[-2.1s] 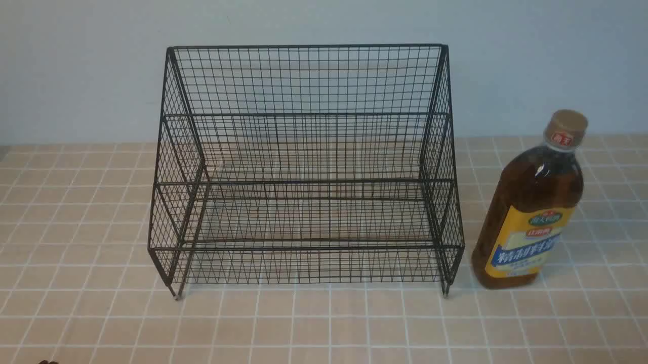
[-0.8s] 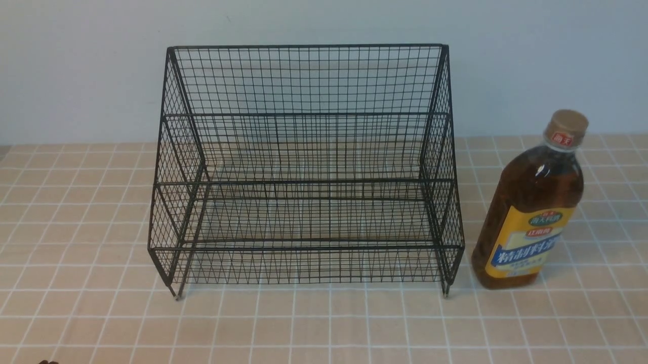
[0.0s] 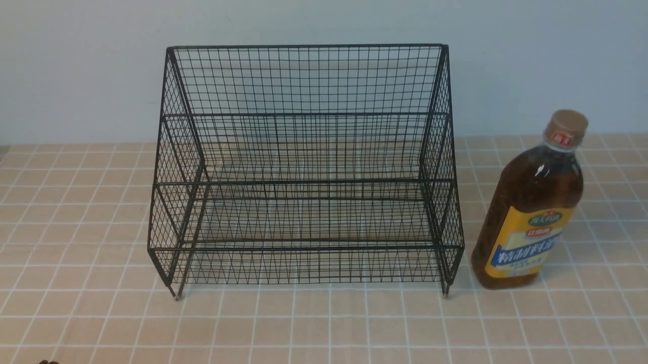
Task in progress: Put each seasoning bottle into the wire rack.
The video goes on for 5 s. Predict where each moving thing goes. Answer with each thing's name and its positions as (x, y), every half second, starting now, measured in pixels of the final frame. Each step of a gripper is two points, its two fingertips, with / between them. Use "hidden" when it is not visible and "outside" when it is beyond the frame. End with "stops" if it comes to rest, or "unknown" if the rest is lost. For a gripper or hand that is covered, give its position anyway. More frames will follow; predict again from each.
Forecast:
cooking wine bottle with yellow label: (530, 206) (530, 206) (530, 206) (570, 170) (540, 74) (445, 71) (393, 65) (404, 87) (425, 120) (424, 131) (394, 143)
black robot gripper: outside (591, 157)/(571, 109) (533, 174)/(521, 147) (565, 119)/(557, 88) outside outside outside outside (420, 32)/(406, 24) (423, 46)/(409, 36) (414, 34)/(397, 23)

